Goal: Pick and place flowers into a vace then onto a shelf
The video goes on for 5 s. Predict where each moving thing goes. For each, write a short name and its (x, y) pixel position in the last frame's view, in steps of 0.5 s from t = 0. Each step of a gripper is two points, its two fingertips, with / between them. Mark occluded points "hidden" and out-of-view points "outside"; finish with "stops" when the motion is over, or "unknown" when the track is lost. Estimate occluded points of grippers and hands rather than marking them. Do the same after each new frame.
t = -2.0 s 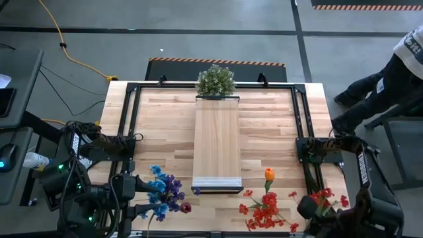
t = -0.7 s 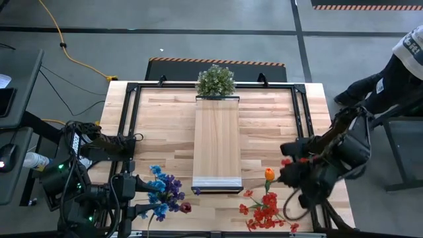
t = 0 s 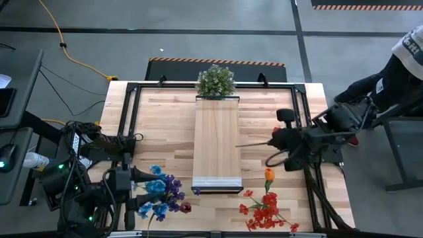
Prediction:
red flower bunch with green stem: (283, 139) (278, 118) (269, 107) (261, 104) (258, 110) (255, 109) (254, 109) (253, 110) (252, 111) (251, 108) (246, 102)
robot's left gripper: (161, 178)/(163, 194) (175, 151)/(181, 164) (199, 137)/(206, 145) (205, 129)/(212, 137) (214, 128)/(220, 134) (216, 133)/(222, 138) (219, 138)/(226, 144) (221, 138)/(228, 143) (224, 141)/(225, 142) (224, 140)/(225, 142) (221, 134)/(223, 135)
robot's right gripper: (270, 143)/(270, 143) (259, 123)/(259, 123) (245, 105)/(245, 105) (246, 115)/(246, 115) (241, 126)/(241, 126) (236, 123)/(236, 123) (234, 121)/(234, 121) (234, 125)/(234, 125) stops

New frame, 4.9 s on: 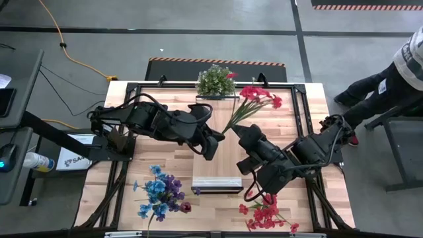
red flower bunch with green stem: (247, 104) (241, 92) (243, 78) (247, 68) (263, 76) (277, 84) (279, 86) (277, 86) (276, 86) (277, 92) (278, 94)
robot's left gripper: (222, 136)/(223, 137) (219, 125)/(221, 127) (224, 114)/(225, 115) (228, 104)/(230, 106) (245, 112)/(246, 114) (254, 116)/(256, 119) (255, 118)/(256, 120) (255, 118)/(256, 121) (254, 118)/(255, 121) (253, 117)/(255, 119) (250, 114)/(256, 125)
robot's right gripper: (235, 126)/(234, 124) (239, 137)/(237, 134) (265, 126)/(268, 120) (290, 110)/(294, 99) (300, 105)/(300, 95) (294, 109)/(293, 98) (269, 117)/(269, 103) (260, 115)/(259, 101) (255, 113)/(254, 103) (255, 109)/(255, 107) (255, 106)/(255, 105)

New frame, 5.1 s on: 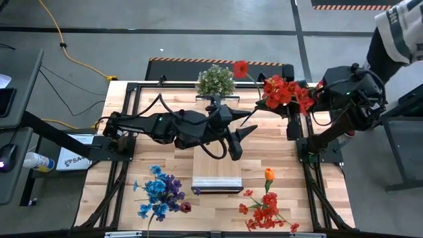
red flower bunch with green stem: (278, 95) (306, 91) (321, 96) (320, 109) (310, 130) (309, 157) (308, 173) (305, 182) (301, 190) (298, 194) (295, 195)
robot's left gripper: (249, 114)/(256, 128) (247, 114)/(256, 133) (246, 115)/(255, 133) (241, 114)/(249, 133) (240, 116)/(248, 135) (240, 116)/(248, 134) (237, 110)/(247, 127) stops
robot's right gripper: (257, 104)/(257, 104) (282, 96)/(282, 96) (302, 116)/(302, 115) (309, 126)/(309, 126) (298, 147)/(298, 147) (295, 175)/(295, 175) (292, 187)/(292, 187) (286, 192)/(286, 192) (283, 195)/(283, 195) (279, 197)/(279, 197) (279, 198)/(279, 197)

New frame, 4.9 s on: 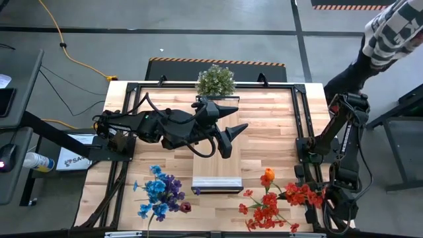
red flower bunch with green stem: (295, 195) (292, 196) (287, 198) (279, 202) (272, 205) (271, 202) stops
robot's left gripper: (237, 109)/(247, 126) (237, 109)/(247, 126) (237, 109)/(247, 126) (237, 109)/(247, 126) (237, 109)/(247, 126) (235, 108)/(244, 125) (229, 104)/(236, 121) (205, 103)/(207, 123) (165, 131)/(164, 155) (134, 152)/(133, 177) (119, 175)/(113, 202)
robot's right gripper: (279, 197)/(279, 197) (278, 198)/(278, 197) (277, 200)/(276, 197) (278, 205)/(277, 199) (285, 213)/(281, 206) (293, 211)/(289, 202) (301, 207)/(298, 200) (310, 209)/(307, 201) (307, 206)/(305, 199) (305, 191)/(302, 186) (305, 172)/(302, 168)

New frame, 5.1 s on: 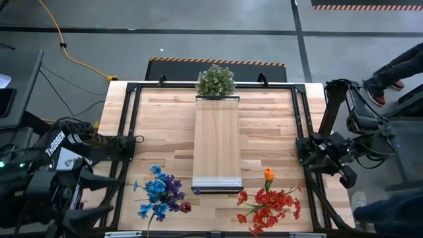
robot's left gripper: (119, 180)/(113, 208) (130, 214)/outside (133, 191)/(135, 215) (140, 169)/(140, 180) (137, 144)/(138, 150) (141, 135)/(141, 139) (143, 141)/(143, 145) (145, 155)/(146, 159) (140, 167)/(139, 171) (143, 182)/(143, 186) (146, 188)/(146, 192)
robot's right gripper: (306, 170)/(302, 166) (304, 165)/(301, 160) (306, 162)/(303, 158) (304, 157)/(301, 153) (302, 151)/(300, 147) (301, 145)/(300, 141) (301, 136)/(300, 131) (300, 131)/(300, 127) (296, 127)/(296, 123) (295, 123)/(295, 119) (295, 123)/(295, 119)

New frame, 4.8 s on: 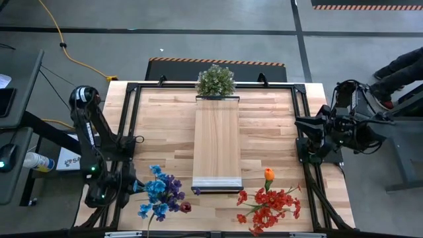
robot's left gripper: (145, 188)/(145, 192) (147, 189)/(146, 193) (147, 189)/(146, 193) (147, 190)/(146, 194) (150, 190)/(149, 199) (151, 194)/(149, 205) (155, 195)/(154, 206) (157, 193)/(155, 205) (156, 196)/(154, 207) (157, 194)/(155, 206) (158, 192)/(156, 204)

